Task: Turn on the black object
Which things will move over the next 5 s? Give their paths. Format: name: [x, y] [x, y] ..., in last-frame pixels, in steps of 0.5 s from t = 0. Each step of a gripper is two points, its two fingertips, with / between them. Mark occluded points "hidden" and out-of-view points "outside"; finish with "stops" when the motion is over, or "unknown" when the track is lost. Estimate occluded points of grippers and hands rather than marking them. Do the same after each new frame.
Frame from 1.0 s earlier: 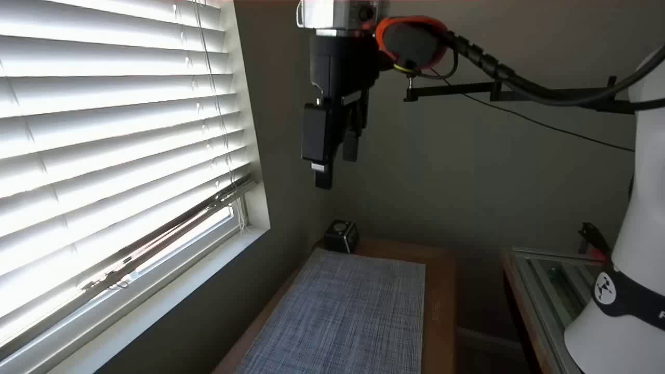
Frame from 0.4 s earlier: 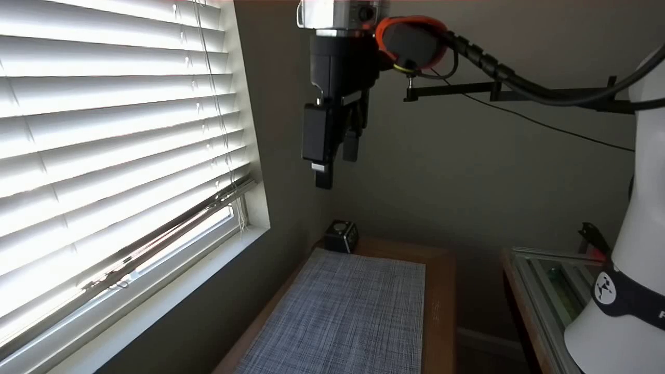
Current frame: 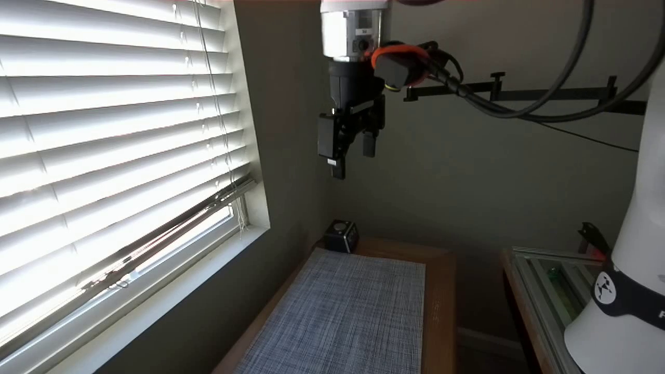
gripper: [367, 156]/[340, 176] [374, 159]/[345, 174] [361, 177]/[333, 191] [364, 177]/[335, 190] [364, 193]/[337, 203] [350, 205]/[338, 209] [340, 213]/[340, 213] [342, 219]/[341, 219] [343, 225]/[343, 225] stops

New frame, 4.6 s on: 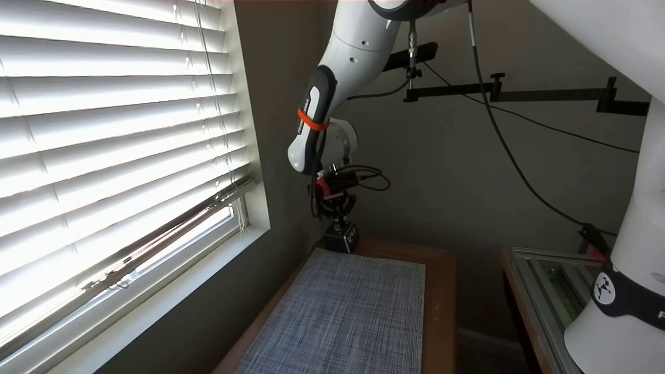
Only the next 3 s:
gripper: [344, 225]/[344, 225] [344, 225]/[344, 225] [344, 225]/[344, 225] [344, 225]/[344, 225] [340, 220]/[340, 220] [342, 214]/[334, 217] [345, 201]/[324, 208]

